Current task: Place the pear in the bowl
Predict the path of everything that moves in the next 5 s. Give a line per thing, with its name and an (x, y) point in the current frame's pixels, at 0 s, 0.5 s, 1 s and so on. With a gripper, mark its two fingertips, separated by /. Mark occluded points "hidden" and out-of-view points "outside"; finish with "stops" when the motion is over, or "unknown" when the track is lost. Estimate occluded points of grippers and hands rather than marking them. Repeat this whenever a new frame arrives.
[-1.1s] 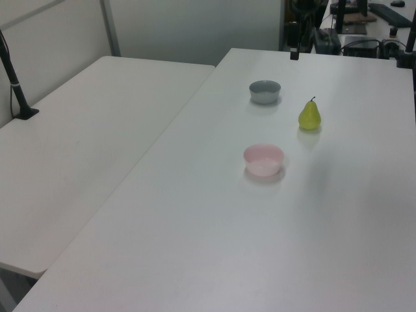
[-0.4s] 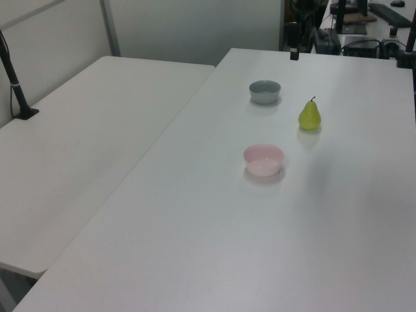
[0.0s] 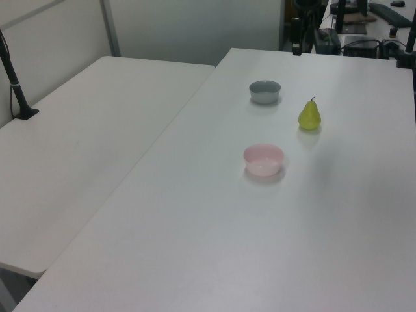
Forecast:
green pear: (309, 116) (309, 116) (309, 116) (310, 116) (311, 116) (309, 111) (307, 77) (300, 61) (284, 80) (271, 110) (265, 135)
gripper: (309, 43)/(298, 55) (321, 46)/(310, 58) (317, 86)/(307, 99) (312, 110)/(303, 124) (312, 113)/(304, 127) (310, 109)/(302, 123) (308, 75)/(300, 88) (304, 52)/(295, 63) (285, 78)/(280, 92) (268, 108)/(263, 124) (262, 133)/(258, 149)

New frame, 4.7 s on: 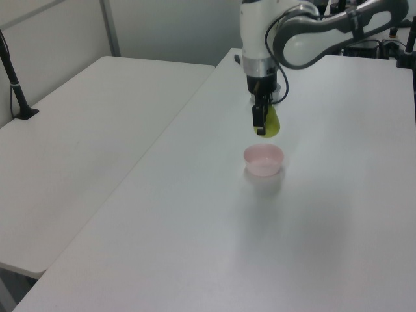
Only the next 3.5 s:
green pear: (267, 122) (264, 144) (264, 148) (262, 154) stops
gripper: (266, 118)/(261, 134) (263, 139)/(258, 156) (263, 143)/(259, 160) (264, 143)/(259, 162) (264, 142)/(258, 161) (270, 114)/(263, 132) (296, 66)/(289, 82) (312, 42)/(302, 56)

